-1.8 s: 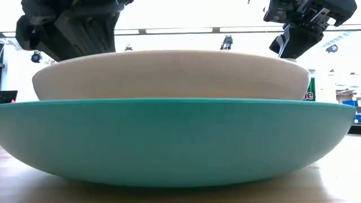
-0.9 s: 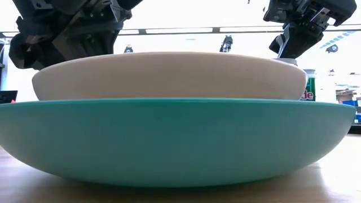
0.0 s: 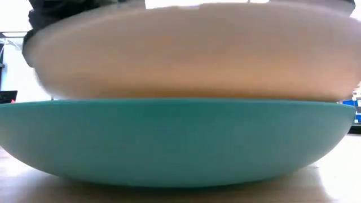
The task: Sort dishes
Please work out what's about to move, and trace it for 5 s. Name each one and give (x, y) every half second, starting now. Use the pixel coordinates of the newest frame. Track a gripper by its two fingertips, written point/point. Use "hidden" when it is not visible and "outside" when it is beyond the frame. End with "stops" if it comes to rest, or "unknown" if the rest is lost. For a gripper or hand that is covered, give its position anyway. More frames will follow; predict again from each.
beige plate: (193, 55) (163, 45) (187, 18) (208, 0) (215, 0) (237, 0) (249, 0) (245, 1) (237, 3) (230, 6) (204, 21)
robot's left gripper: (116, 103)/(117, 102) (115, 58)/(115, 58) outside outside outside outside outside outside outside outside outside
robot's right gripper: (275, 68)/(275, 68) (280, 57)/(280, 57) outside outside outside outside outside outside outside outside outside

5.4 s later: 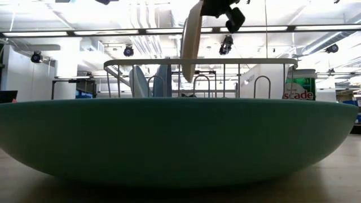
beige plate: (191, 41) (182, 52) (181, 63) (181, 72) (181, 79) (181, 83) (181, 85) (182, 88) stops
robot's left gripper: (100, 3)/(106, 5) (92, 16)/(98, 18) (92, 16)/(98, 18) (92, 16)/(98, 18) (92, 16)/(98, 18) (92, 16)/(99, 18) (92, 15)/(99, 18) (93, 15)/(99, 18) (93, 15)/(99, 18) (95, 16)/(101, 16) outside
robot's right gripper: (191, 12)/(191, 12) (182, 22)/(182, 22) (180, 32)/(180, 32) (178, 43)/(178, 43) (179, 55)/(179, 55) (180, 57)/(178, 56) (181, 59)/(177, 54) (184, 64)/(177, 57) (188, 67)/(180, 59) (202, 43)/(196, 37) (231, 8)/(229, 10)

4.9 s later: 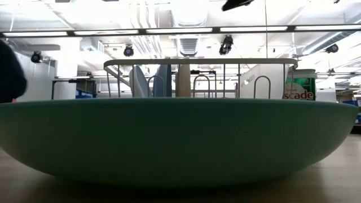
robot's left gripper: outside (104, 19)/(103, 3) (112, 60)/(111, 55) (113, 86)/(112, 90) (112, 92)/(112, 96) (106, 122)/(103, 130) (117, 133)/(113, 144) (121, 137)/(117, 148) (132, 131)/(129, 141) (119, 113)/(114, 116) (110, 44)/(104, 22)
robot's right gripper: (222, 9)/(221, 10) (260, 13)/(257, 17) (286, 15)/(281, 21) (299, 50)/(294, 58) (310, 78)/(306, 88) (303, 81)/(303, 95) (283, 87)/(287, 110) (263, 98)/(269, 118) (261, 117)/(262, 119) (262, 100)/(262, 100) (261, 90)/(261, 90)

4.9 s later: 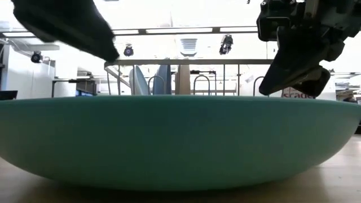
green and white patterned plate: hidden hidden hidden hidden hidden hidden hidden hidden (162, 94) (161, 85) (195, 99)
teal shallow bowl: (173, 141) (173, 141) (173, 141) (173, 140) (174, 140) (174, 140) (177, 141) (181, 141) (184, 142) stops
robot's left gripper: (113, 55)/(107, 37) (96, 92)/(90, 86) (100, 131)/(98, 136) (110, 128)/(110, 133) (127, 134)/(132, 141) (133, 132)/(137, 139) (134, 122)/(139, 127) (109, 42)/(106, 29) (55, 13)/outside (64, 46)/(74, 29) (80, 73)/(92, 60)
robot's right gripper: (262, 91)/(262, 91) (261, 87)/(261, 88) (262, 81)/(262, 82) (262, 91)/(264, 104) (258, 98)/(262, 113) (248, 112)/(250, 118) (242, 105)/(242, 105) (239, 95)/(239, 95) (238, 79)/(238, 79) (228, 59)/(228, 59) (227, 57)/(227, 57)

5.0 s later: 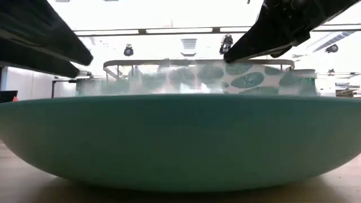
green and white patterned plate: (195, 99) hidden hidden (196, 87) (200, 62) (203, 54) (206, 76) hidden hidden hidden (161, 65)
teal shallow bowl: (185, 142) (185, 142) (186, 142) (186, 142) (186, 142) (187, 139) (186, 140) (183, 138) (183, 130) stops
robot's left gripper: (80, 73)/(92, 60) (83, 101)/(93, 95) (108, 127)/(120, 128) (109, 133)/(121, 134) (124, 136)/(138, 135) (138, 134)/(155, 131) (144, 129)/(161, 125) (142, 97)/(155, 87) (128, 61)/(137, 47) (113, 84)/(124, 66) (132, 65)/(139, 47)
robot's right gripper: (227, 57)/(227, 57) (233, 66)/(233, 67) (268, 100)/(268, 100) (277, 97)/(278, 109) (256, 84)/(261, 107) (254, 90)/(258, 107) (252, 114)/(253, 118) (247, 100)/(247, 100) (242, 88)/(242, 88) (229, 72)/(229, 72) (215, 50)/(215, 50)

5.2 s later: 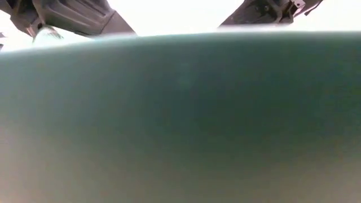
green and white patterned plate: (161, 65) (161, 45) (166, 23) (180, 3) (197, 0) hidden hidden (243, 14) (220, 31) (211, 47) (209, 59)
robot's left gripper: (135, 58)/(140, 46) (138, 33)/(139, 29) outside outside outside outside outside outside outside outside outside
robot's right gripper: (212, 43)/(212, 43) (211, 22)/(211, 23) outside/(223, 6) outside outside outside outside outside (214, 21)/(213, 20) (208, 39)/(207, 38) (204, 47)/(203, 47)

